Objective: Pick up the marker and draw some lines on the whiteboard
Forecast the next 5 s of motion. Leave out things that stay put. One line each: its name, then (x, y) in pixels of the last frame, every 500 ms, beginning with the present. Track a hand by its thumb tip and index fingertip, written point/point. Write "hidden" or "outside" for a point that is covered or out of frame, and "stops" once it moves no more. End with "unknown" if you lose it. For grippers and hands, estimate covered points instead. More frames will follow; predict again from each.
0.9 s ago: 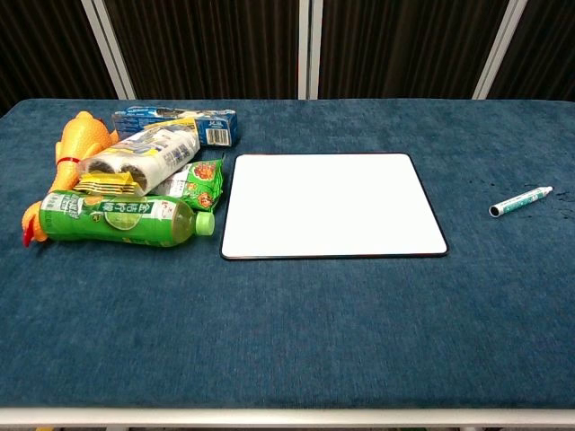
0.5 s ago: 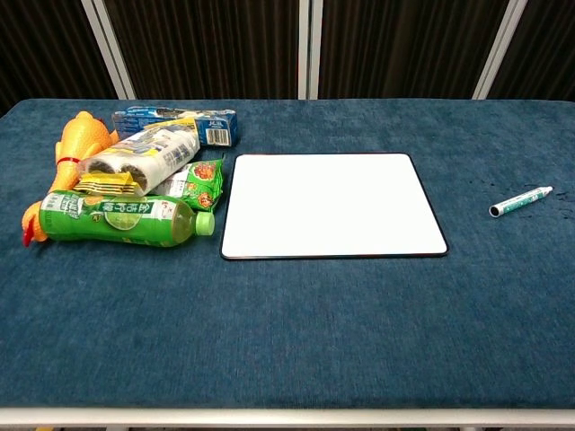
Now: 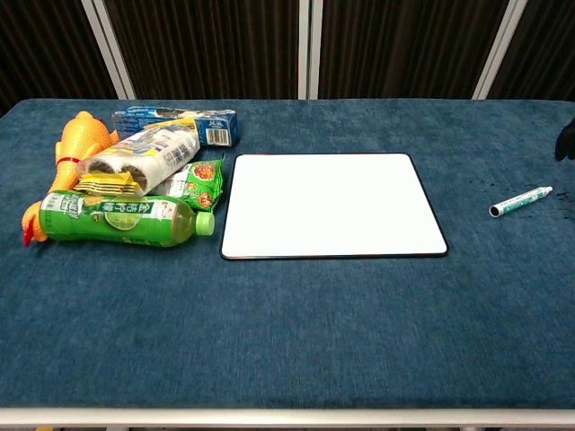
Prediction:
green and white marker: (521, 201) (522, 203) (516, 200) (483, 175) (403, 147) (364, 151) (345, 171) (357, 161) (349, 162) (356, 179) (367, 161)
black and silver robot hand: outside (523, 220)/(500, 203) (509, 213)/(496, 200) (475, 178)/(470, 168) (404, 131)/(407, 123) (367, 130)/(373, 124) (345, 150)/(349, 142) (357, 139)/(362, 131) (347, 143)/(350, 134) (352, 159)/(356, 149) (361, 142)/(365, 131)

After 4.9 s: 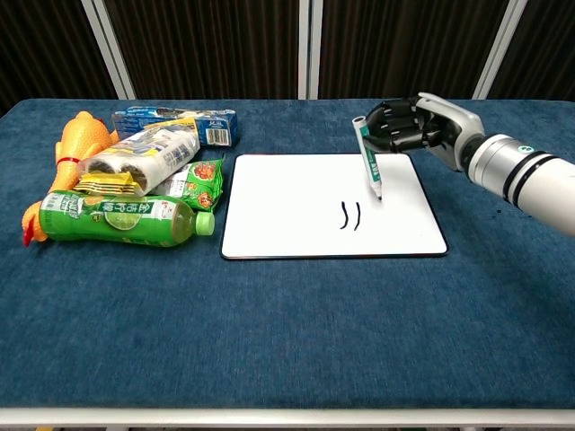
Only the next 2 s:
green and white marker: (369, 158) (356, 171) (421, 149) (483, 140) (524, 173)
black and silver robot hand: (365, 139)/(368, 128) (348, 154)/(350, 143) (411, 137)/(410, 125) (472, 135)/(467, 124) (514, 185)/(503, 175)

